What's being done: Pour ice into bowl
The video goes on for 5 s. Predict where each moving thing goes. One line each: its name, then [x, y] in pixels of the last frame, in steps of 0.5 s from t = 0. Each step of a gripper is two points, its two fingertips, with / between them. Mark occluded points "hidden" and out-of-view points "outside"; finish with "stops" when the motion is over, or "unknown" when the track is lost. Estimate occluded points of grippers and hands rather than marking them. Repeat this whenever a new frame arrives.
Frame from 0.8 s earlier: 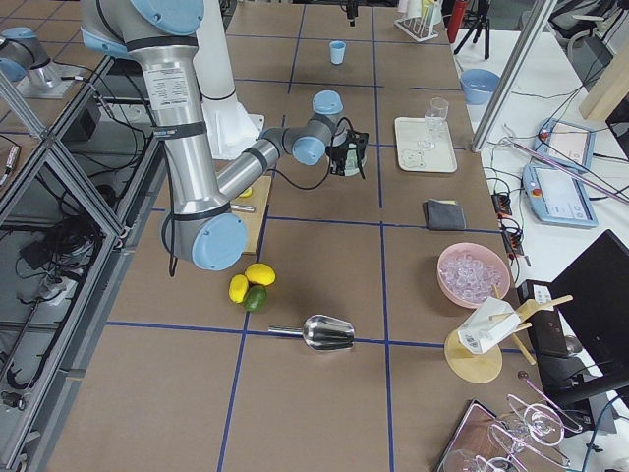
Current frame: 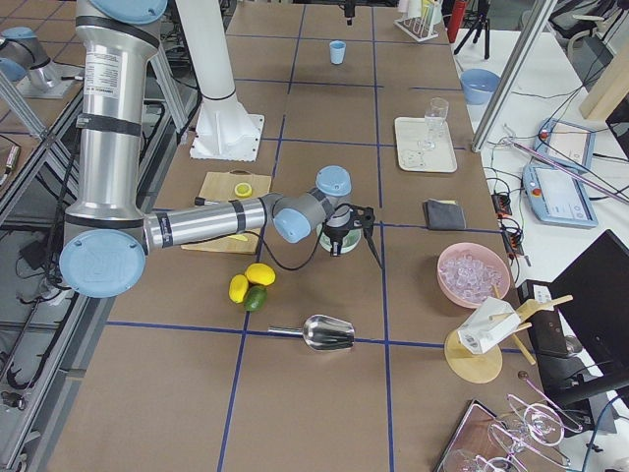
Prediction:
pale green bowl: [340, 237] [338, 244] [337, 252] stops
robot's left gripper: [351, 17]/[348, 24] [351, 16]/[348, 24] [351, 16]/[348, 24] [350, 16]/[347, 23] [344, 15]/[339, 21] [345, 4]/[340, 12] outside/[343, 7] outside/[341, 6] outside/[342, 5] stops
robot's right gripper: [337, 250]/[337, 251] [336, 269]/[336, 271] [335, 264]/[335, 271] [345, 250]/[342, 276] [350, 268]/[348, 298] [341, 295]/[342, 329] [345, 295]/[348, 329] [349, 290]/[353, 324] [351, 285]/[356, 318] stops

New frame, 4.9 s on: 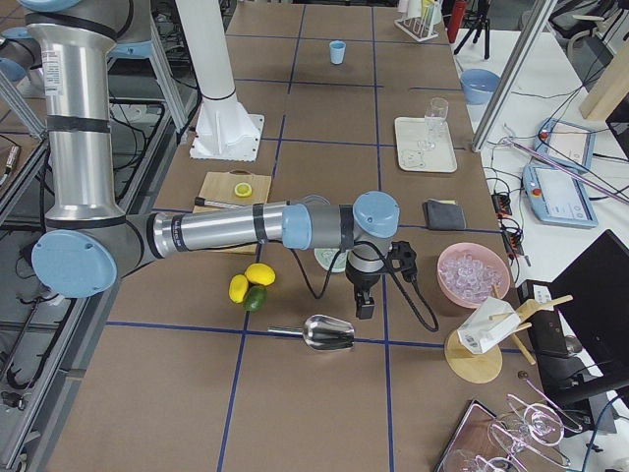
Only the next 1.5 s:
robot's right gripper: [354, 281]/[360, 314] [349, 283]/[354, 316] [346, 286]/[350, 319] [341, 289]/[344, 323]

